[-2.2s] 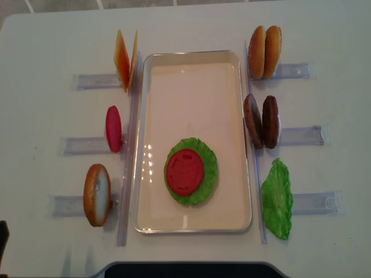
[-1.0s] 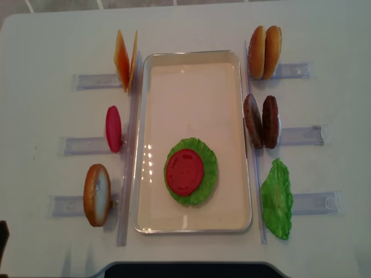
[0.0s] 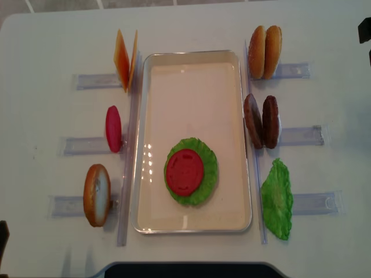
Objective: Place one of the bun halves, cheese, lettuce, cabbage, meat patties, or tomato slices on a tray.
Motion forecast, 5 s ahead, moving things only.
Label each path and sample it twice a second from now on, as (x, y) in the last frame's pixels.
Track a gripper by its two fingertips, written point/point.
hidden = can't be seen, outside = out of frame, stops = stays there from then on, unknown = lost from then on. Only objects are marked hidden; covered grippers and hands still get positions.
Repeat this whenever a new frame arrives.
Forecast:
brown meat patty: (253, 121) (253, 121) (253, 121) (253, 121) (253, 121) (253, 121) (253, 121) (253, 121) (253, 121) (253, 121) (257, 114)
right gripper: outside (334, 70)/(358, 65) (266, 91)/(291, 84) (251, 99)/(277, 92) (243, 109)/(269, 103) (235, 111)/(263, 105) (231, 114)/(258, 108) (230, 122)/(257, 115) (233, 126)/(257, 119) (244, 121)/(251, 118) (249, 112)/(257, 109)

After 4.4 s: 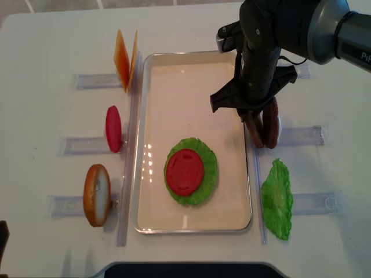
brown meat patty: (253, 122) (257, 114) (260, 107) (262, 102) (262, 100) (236, 123) (204, 151) (173, 179) (162, 184) (181, 169) (181, 169)
right gripper: (243, 122)/(250, 119) (248, 113)/(257, 110) (253, 105)/(263, 102) (256, 99)/(266, 96) (256, 96)/(267, 94) (230, 117)/(240, 117) (200, 142)/(209, 145) (169, 168)/(178, 173) (161, 174)/(168, 179) (188, 159)/(193, 164) (187, 159)/(191, 164)

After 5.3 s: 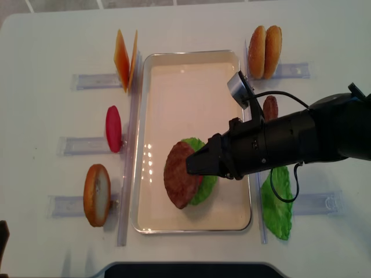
brown meat patty: (182, 174) (186, 168) (187, 168) (187, 166) (187, 172) (181, 166) (179, 170) (181, 170) (181, 170) (183, 169) (185, 168)
right gripper: (187, 166)/(191, 170) (191, 160)/(195, 165) (191, 160)/(195, 164) (192, 158)/(196, 162) (192, 163)/(196, 168) (186, 157)/(191, 162) (184, 160)/(188, 164) (185, 160)/(190, 164) (186, 160)/(190, 164) (187, 158)/(191, 163) (186, 157)/(196, 166)

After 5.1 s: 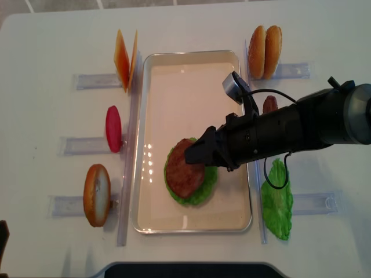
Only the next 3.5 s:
right gripper: (185, 156)/(197, 167) (189, 151)/(203, 163) (205, 134)/(219, 146) (253, 106)/(265, 122) outside outside outside outside

